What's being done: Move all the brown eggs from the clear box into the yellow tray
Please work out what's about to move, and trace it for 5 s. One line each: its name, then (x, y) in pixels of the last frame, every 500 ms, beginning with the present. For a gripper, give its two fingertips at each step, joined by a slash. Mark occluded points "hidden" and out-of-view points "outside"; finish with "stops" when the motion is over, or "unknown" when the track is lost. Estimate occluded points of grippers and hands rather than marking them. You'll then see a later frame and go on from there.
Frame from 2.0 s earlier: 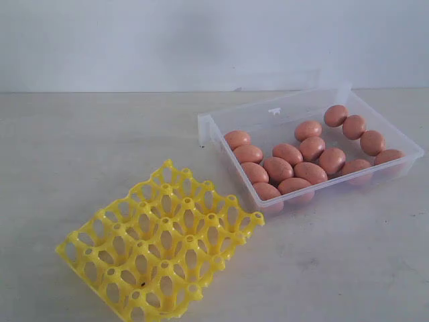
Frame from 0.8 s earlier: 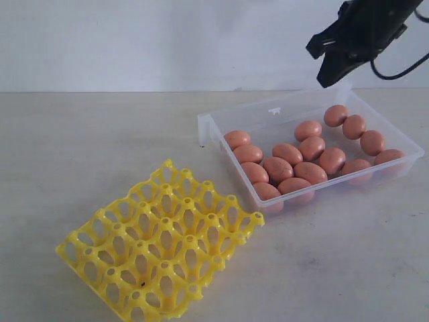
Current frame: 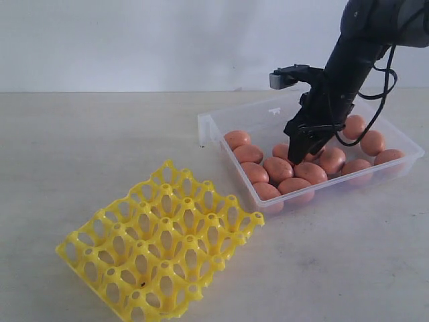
brown egg: (310, 174) (311, 174) (315, 173) (312, 147) (302, 105) hidden (74, 95) (48, 185) (83, 204) (87, 219) (92, 219)
robot's right gripper: (292, 161)/(308, 152) (295, 172)/(310, 164) (296, 182)/(309, 175) (294, 146)/(309, 138) (242, 54)/(262, 50) (185, 44)/(216, 38) (46, 83)/(75, 86) (25, 186)/(47, 177) (64, 207)/(84, 193) (70, 225)/(89, 208) (71, 226)/(94, 205)

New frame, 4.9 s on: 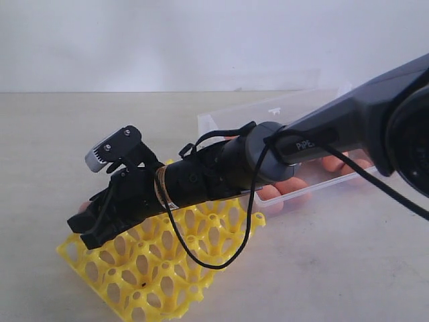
brown egg: (92, 219) hidden (94, 228) stops
brown egg: (293, 190) (293, 190) (293, 190) (293, 190) (293, 190) (293, 190) (294, 190) (298, 189) (303, 187) (302, 185) (328, 180)
robot's right gripper: (72, 225)/(92, 206) (71, 227)/(94, 204) (50, 179)/(77, 155) (102, 85)/(118, 75) (290, 75)/(290, 74) (287, 156)/(291, 153) (282, 183)/(297, 165) (278, 189)/(292, 171) (279, 194)/(290, 182) (279, 193)/(290, 182) (277, 141)/(277, 140)

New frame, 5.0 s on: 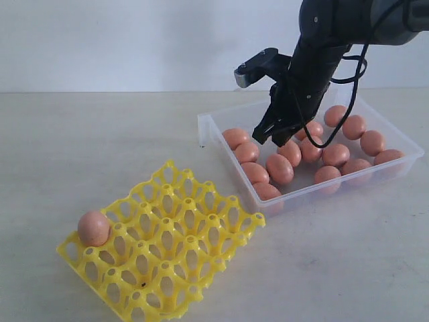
brown egg: (280, 169) (279, 170) (281, 171) (284, 170) (287, 166) (256, 131) (177, 104) (131, 109) (111, 104) (99, 139) (110, 188)
robot's right gripper: (277, 141)/(277, 140) (274, 158)/(293, 146) (269, 165)/(289, 153) (268, 179)/(286, 167) (271, 179)/(287, 168) (271, 123)/(291, 113) (151, 96)/(174, 93) (98, 123)/(114, 94) outside (80, 148)/(103, 135) (93, 197)/(113, 184)

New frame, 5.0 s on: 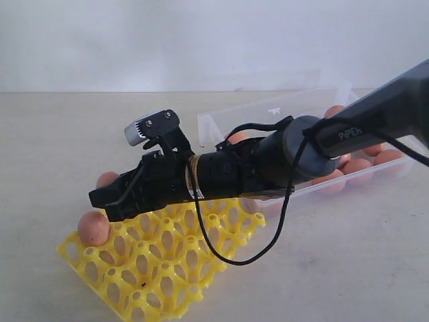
brown egg: (110, 188) (122, 196) (124, 195) (124, 196) (125, 196) stops
robot's right gripper: (93, 197)/(113, 184) (106, 204)/(126, 191) (109, 202)/(128, 190) (110, 202)/(130, 190) (111, 202)/(130, 190) (99, 204)/(134, 184) (86, 116)/(124, 101) (250, 85)/(251, 84) (349, 142)/(349, 142) (286, 129)/(325, 133) (287, 130)/(324, 139)

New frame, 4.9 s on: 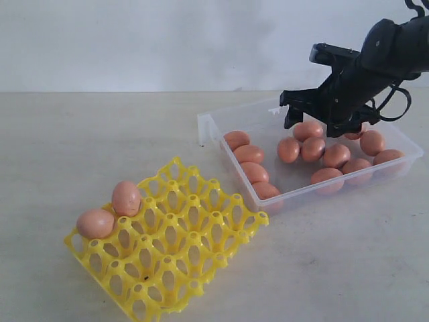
brown egg: (308, 131) (314, 138) (316, 141) (318, 130) (318, 109) hidden hidden (119, 127) (134, 135) (149, 152) (156, 170)
brown egg: (327, 181) (318, 184) stops
brown egg: (288, 150) (282, 163) (282, 174) (286, 180) stops
brown egg: (337, 156) (326, 164) (323, 167) (325, 167) (326, 167) (326, 168) (326, 168) hidden (326, 168) stops
robot's right gripper: (286, 124)/(323, 132) (289, 140)/(320, 151) (293, 149)/(316, 156) (293, 146)/(316, 150) (299, 97)/(324, 101) (282, 101)/(309, 99) (195, 70)/(226, 62) (92, 100)/(126, 98) (134, 130)/(154, 128) (139, 167)/(159, 157) (138, 174)/(157, 163)

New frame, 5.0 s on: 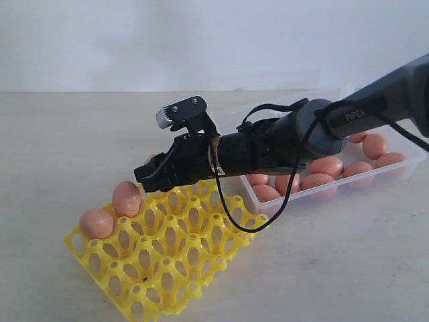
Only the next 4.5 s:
brown egg: (156, 170) (155, 174) (153, 177) (152, 180) stops
robot's right gripper: (138, 174)/(157, 163) (138, 179)/(156, 167) (140, 180)/(158, 168) (136, 182)/(162, 165) (119, 132)/(148, 115) (142, 109)/(142, 108) (305, 83)/(305, 83) (380, 133)/(380, 133) (321, 147)/(326, 140) (307, 150)/(315, 133)

